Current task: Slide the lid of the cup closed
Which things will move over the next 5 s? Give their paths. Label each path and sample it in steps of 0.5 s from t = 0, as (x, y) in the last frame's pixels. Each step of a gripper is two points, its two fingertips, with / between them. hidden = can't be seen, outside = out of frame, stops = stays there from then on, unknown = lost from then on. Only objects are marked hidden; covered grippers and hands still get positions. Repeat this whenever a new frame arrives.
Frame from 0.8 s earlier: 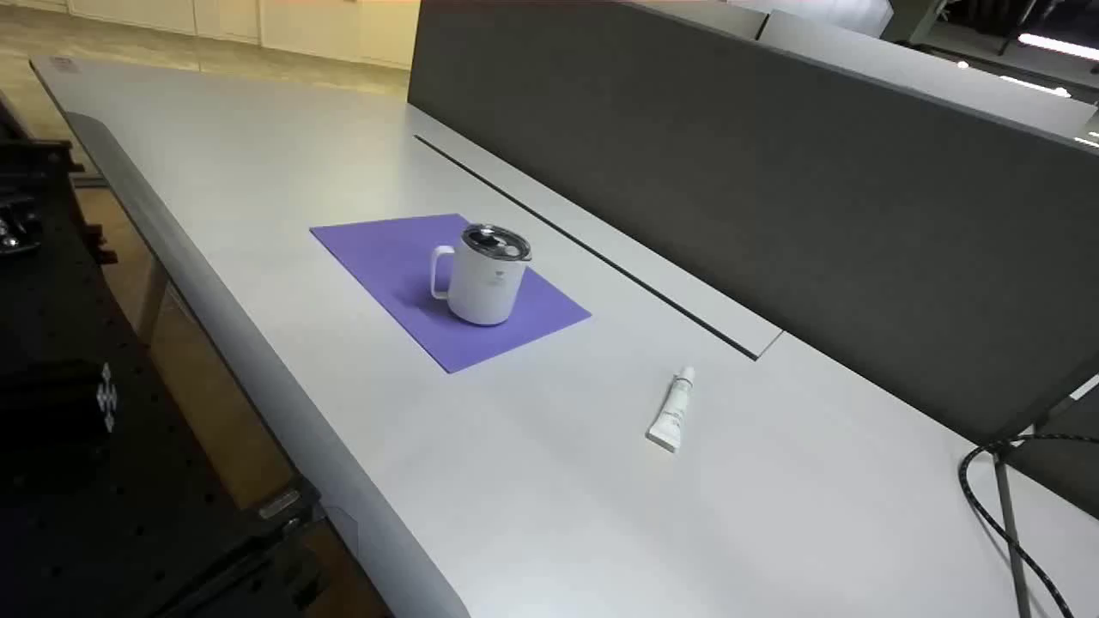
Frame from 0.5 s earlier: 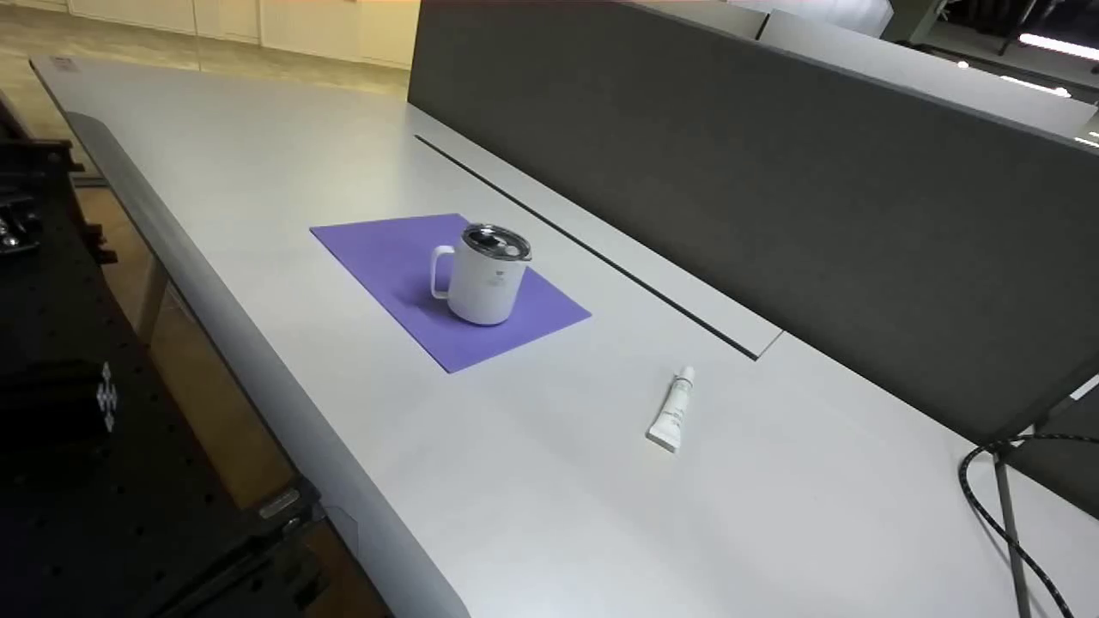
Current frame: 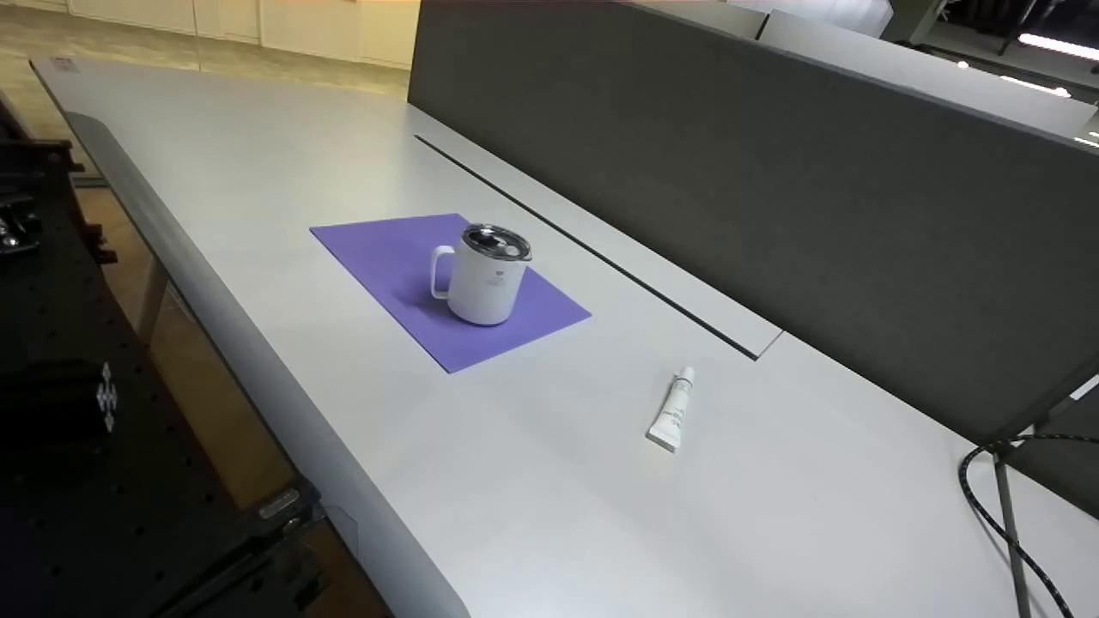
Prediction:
black robot gripper: outside outside outside (529, 20)/(534, 24) (530, 27)/(536, 30) (535, 86)/(541, 89) (524, 163)/(529, 166) (498, 207)/(503, 210) (491, 221)/(496, 225) (489, 232)/(495, 235) (489, 235)/(494, 238)

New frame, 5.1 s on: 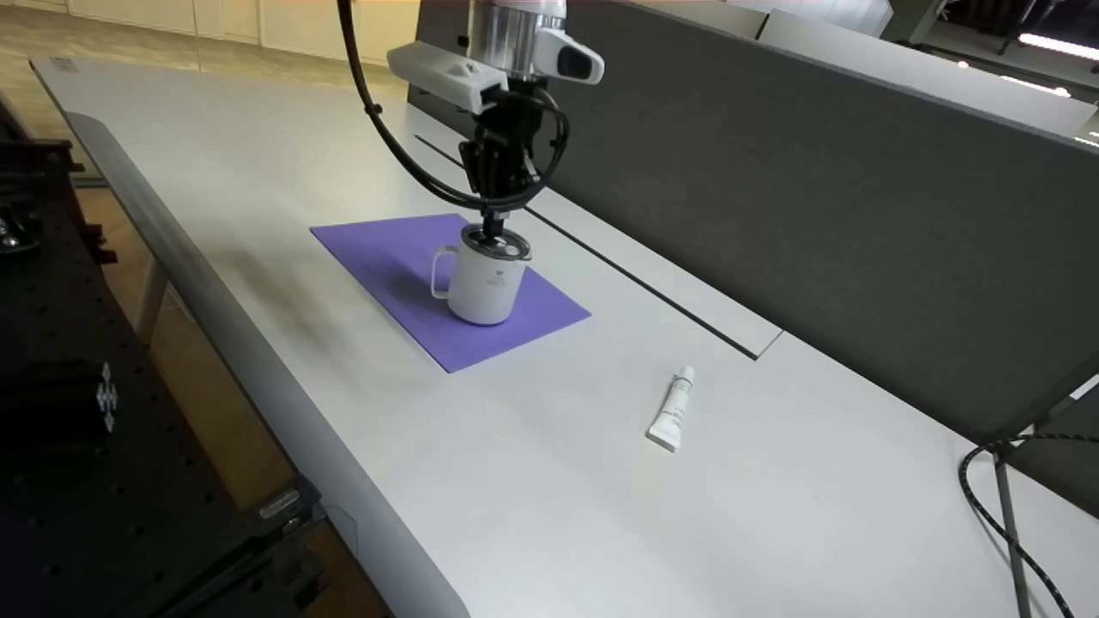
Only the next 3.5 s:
black robot gripper: (488, 235)/(493, 239) (484, 238)/(490, 242) (490, 240)/(495, 244) (492, 240)/(498, 244) (510, 212)/(522, 221) (532, 177)/(553, 192) (535, 154)/(568, 179) (531, 143)/(574, 177)

